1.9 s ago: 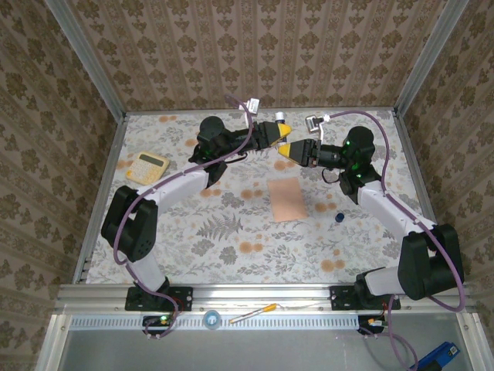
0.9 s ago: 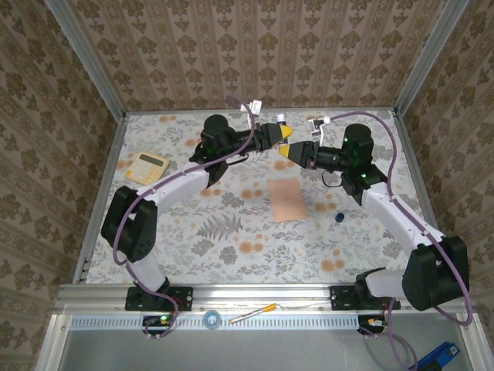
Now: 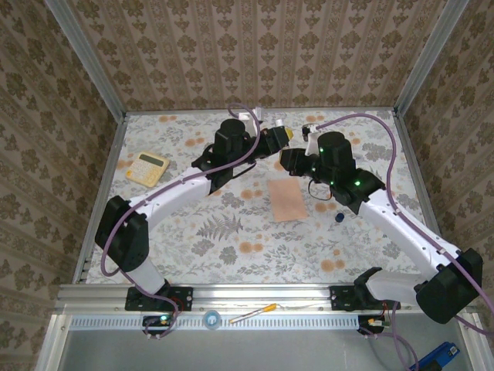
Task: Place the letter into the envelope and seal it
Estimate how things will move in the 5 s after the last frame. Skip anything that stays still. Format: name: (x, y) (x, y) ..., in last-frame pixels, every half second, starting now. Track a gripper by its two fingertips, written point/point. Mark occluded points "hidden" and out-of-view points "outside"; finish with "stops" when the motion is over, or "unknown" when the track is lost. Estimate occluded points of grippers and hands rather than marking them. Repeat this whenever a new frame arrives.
glue stick: (282, 138) (282, 135) (286, 134) (289, 133) (289, 133) (290, 133) (290, 132) (291, 133) (291, 134) (286, 134) (282, 141)
robot's left gripper: (288, 137)/(291, 136) (292, 138)/(295, 137) (295, 132)/(296, 131) (296, 132)/(297, 131) (297, 133)/(298, 131) (297, 132)/(297, 131) (297, 132)/(298, 131) (296, 130)/(299, 129) (298, 133)/(300, 131) (302, 135)/(304, 133) (289, 143)/(290, 143)
robot's right gripper: (280, 154)/(284, 154) (295, 144)/(302, 147) (295, 148)/(296, 151) (289, 150)/(289, 152) (288, 149)/(288, 150) (288, 148)/(288, 149) (288, 147)/(290, 148) (288, 146)/(291, 147) (289, 148)/(293, 148) (295, 148)/(302, 149) (305, 153)/(309, 155)

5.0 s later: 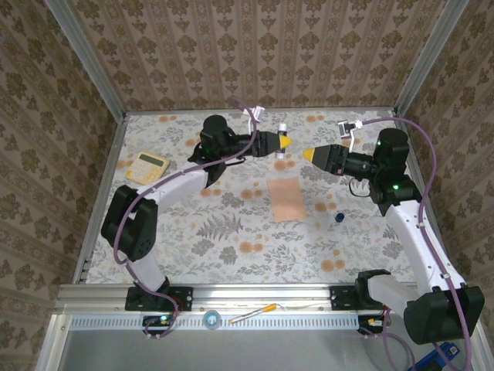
glue stick: (282, 141) (273, 173) (268, 189) (262, 198) (258, 203) stops
robot's left gripper: (289, 142)/(290, 142) (276, 172)/(278, 176) (273, 185)/(275, 190) (267, 191)/(270, 196) (264, 199)/(267, 204) (264, 201)/(268, 206) stops
robot's right gripper: (305, 153)/(309, 155) (306, 162)/(318, 171) (308, 167)/(321, 176) (324, 190)/(341, 199) (338, 213)/(354, 220) (337, 215)/(351, 220) (337, 215)/(348, 219) (336, 215)/(345, 218) stops

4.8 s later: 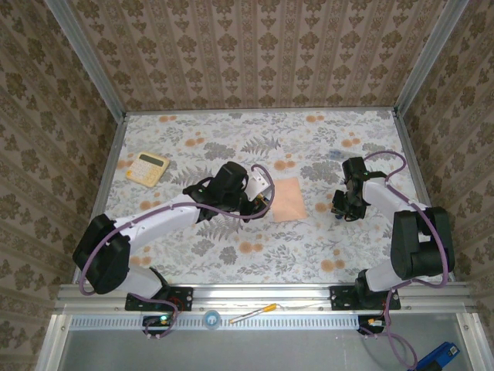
glue stick: (259, 205) (259, 204) (259, 204) (260, 204) (260, 204) (261, 203) (266, 209) (270, 216) (273, 214) stops
dark blue glue cap: (340, 216) (339, 216) (339, 216) (338, 216) (338, 215) (337, 214) (316, 197) (302, 193) (297, 200) (295, 204) (293, 205)
robot's left gripper: (264, 204)/(268, 208) (265, 203)/(268, 207) (265, 203)/(269, 207) (266, 203)/(269, 208) (267, 201)/(270, 206) (267, 202)/(270, 206) (272, 209)/(274, 214) (277, 222)/(277, 227) (278, 221)/(279, 226) (276, 217)/(277, 222) (277, 215)/(278, 221)
robot's right gripper: (337, 212)/(343, 214) (335, 214)/(343, 217) (334, 213)/(344, 216) (334, 209)/(344, 213) (333, 212)/(342, 215) (334, 211)/(341, 213) (315, 191)/(320, 194) (301, 189)/(304, 193) (295, 196)/(298, 200) (293, 201)/(296, 204) (290, 203)/(293, 206)

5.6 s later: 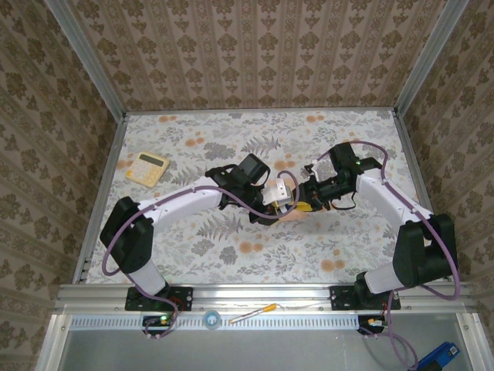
glue stick: (275, 210) (275, 210) (275, 210) (272, 212) (268, 214) (266, 215) (262, 216) (257, 219) (263, 213) (264, 212) (254, 209)
dark blue glue cap: (292, 206) (289, 207) (287, 207) (283, 209) (278, 210) (274, 210) (269, 211) (267, 213) (272, 206) (272, 205) (262, 201)
robot's left gripper: (277, 215)/(278, 220) (275, 215)/(277, 220) (276, 214)/(278, 219) (272, 217)/(274, 222) (269, 216)/(272, 221) (267, 216)/(269, 221) (262, 218)/(264, 223) (260, 219)/(263, 224) (265, 212)/(268, 217) (267, 210)/(270, 215) (255, 209)/(259, 212)
robot's right gripper: (288, 203)/(291, 206) (287, 204)/(290, 207) (285, 204)/(288, 207) (280, 207)/(282, 210) (275, 206)/(278, 209) (271, 207)/(274, 210) (266, 207)/(269, 210) (265, 209)/(268, 212) (266, 203)/(271, 208) (281, 192)/(285, 198) (295, 184)/(299, 192)

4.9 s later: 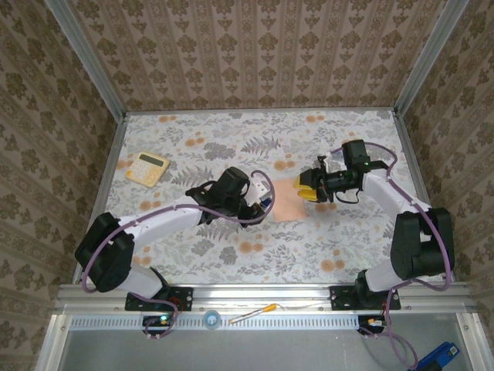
glue stick: (258, 210) (245, 206) (236, 202) stops
dark blue glue cap: (266, 202) (251, 196) (241, 192) stops
robot's left gripper: (260, 210)/(264, 215) (243, 207)/(248, 209) (234, 200)/(240, 201) (235, 202)/(240, 202) (233, 201)/(242, 202) (229, 197)/(242, 198) (194, 160)/(222, 161) (146, 171)/(176, 172) (147, 182)/(175, 183) (152, 180)/(178, 182) (151, 174)/(178, 175)
robot's right gripper: (294, 186)/(298, 193) (296, 182)/(301, 190) (299, 184)/(304, 192) (300, 186)/(305, 194) (301, 186)/(305, 194) (302, 187)/(309, 196) (314, 166)/(333, 180) (338, 161)/(364, 169) (340, 169)/(368, 173) (338, 168)/(365, 171) (329, 173)/(354, 173)

